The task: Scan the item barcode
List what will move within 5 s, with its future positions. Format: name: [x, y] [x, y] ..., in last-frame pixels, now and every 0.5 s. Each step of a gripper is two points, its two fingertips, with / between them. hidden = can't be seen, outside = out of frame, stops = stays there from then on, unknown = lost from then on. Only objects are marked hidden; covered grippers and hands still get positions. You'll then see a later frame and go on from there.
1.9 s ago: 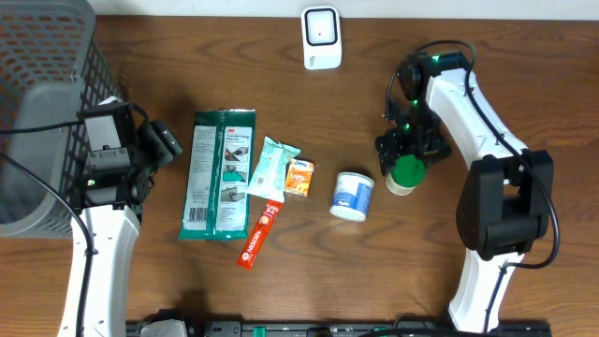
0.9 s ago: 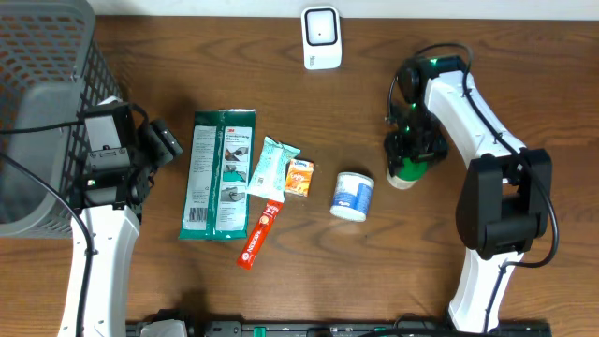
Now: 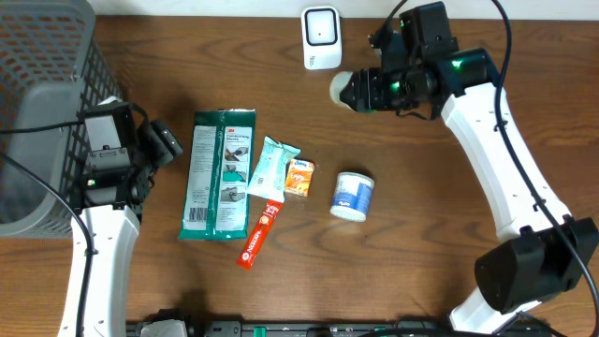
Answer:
jar with green lid: [351, 90] [341, 68] [326, 14] [315, 5] [320, 7] [325, 9] [331, 13] [356, 30] [453, 95] [496, 139] [509, 160]
robot's right gripper: [343, 95]/[369, 96] [336, 69]/[360, 72] [312, 26]/[335, 26] [306, 17]/[326, 13] [321, 28]/[339, 25] [321, 22]/[339, 18] [319, 17]/[337, 11] [352, 32]/[366, 37] [451, 90]/[483, 94] [514, 142]/[545, 153] [518, 167]/[545, 182]

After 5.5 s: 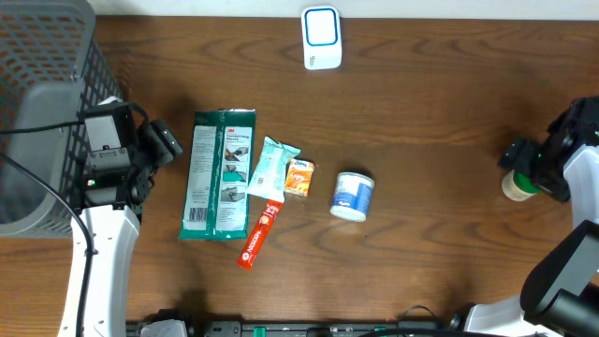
white tub with blue label: [352, 197] [352, 197] [352, 197] [352, 197] [352, 197] [347, 196] [338, 195] [329, 194] [337, 201] [342, 205] [346, 204]
robot's right gripper: [505, 161]/[544, 185] [485, 125]/[527, 147] [374, 155]/[374, 155] [353, 192]/[353, 192] [370, 200]/[370, 200] [357, 190]/[357, 190] [351, 188]/[353, 188] [333, 182]/[367, 186] [321, 182]/[358, 190] [337, 192]/[380, 193] [329, 165]/[377, 159]

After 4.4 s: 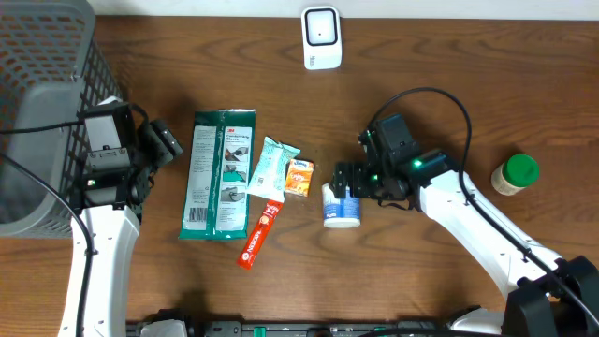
white tub with blue label: [342, 205] [344, 204] [350, 205] [352, 206] [350, 207] [354, 204] [361, 176] [360, 171] [356, 185] stops
robot's right gripper: [332, 187]/[373, 189] [336, 157]/[385, 154] [326, 190]/[369, 179] [327, 191]/[370, 185] [332, 193]/[373, 190] [337, 195]/[368, 194] [339, 153]/[375, 148] [342, 155]/[376, 145] [340, 183]/[370, 172] [342, 189]/[372, 178] [338, 194]/[377, 179]

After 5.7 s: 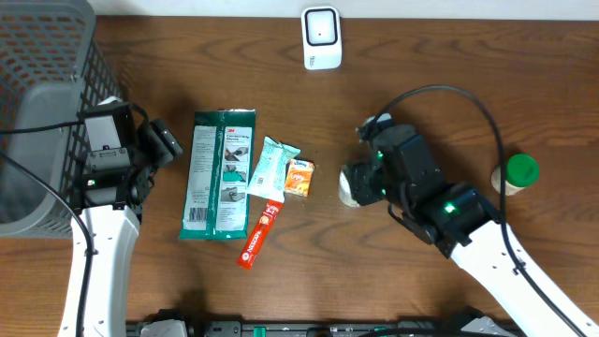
white tub with blue label: [360, 184] hidden [359, 182] hidden [360, 181] [361, 180] [363, 179] [363, 178] [358, 179] [349, 174] [344, 176]
robot's right gripper: [345, 167]/[365, 162] [314, 185]/[314, 185] [362, 212]/[362, 212] [325, 185]/[325, 185] [351, 203]/[351, 203] [349, 196]/[349, 196] [326, 185]/[326, 185] [380, 198]/[380, 198] [382, 187]/[382, 187] [368, 159]/[376, 158] [358, 137]/[394, 138]

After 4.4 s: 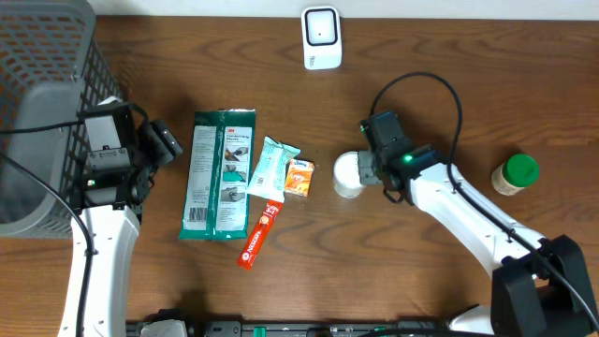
white tub with blue label: [350, 174] [345, 175] [341, 177] [340, 177] [340, 177] [334, 164] [328, 148] [325, 141] stops
robot's right gripper: [374, 162]/[377, 162] [364, 148]/[399, 148] [330, 149]/[376, 159] [331, 137]/[369, 165] [326, 152]/[362, 179] [322, 159]/[356, 187] [327, 159]/[343, 174] [321, 161]/[356, 188] [321, 133]/[363, 153] [326, 105]/[365, 130] [315, 127]/[351, 152]

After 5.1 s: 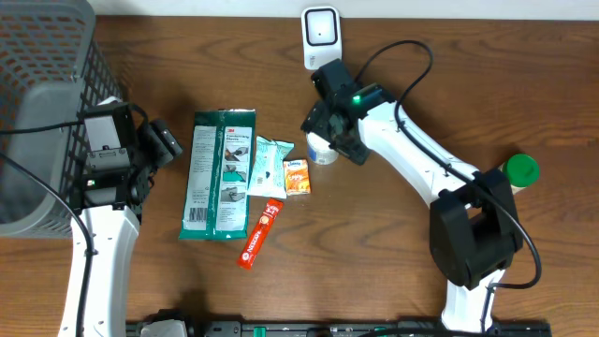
white tub with blue label: [325, 141] [325, 142] [325, 142] [325, 142] [336, 147] [343, 147] stops
robot's right gripper: [313, 129]/[349, 153] [314, 119]/[345, 125] [272, 108]/[272, 108] [303, 127]/[303, 127] [319, 149]/[322, 148] [313, 146]/[358, 126] [322, 140]/[363, 122] [326, 140]/[364, 121] [325, 150]/[362, 132] [330, 154]/[360, 139] [333, 157]/[359, 143]

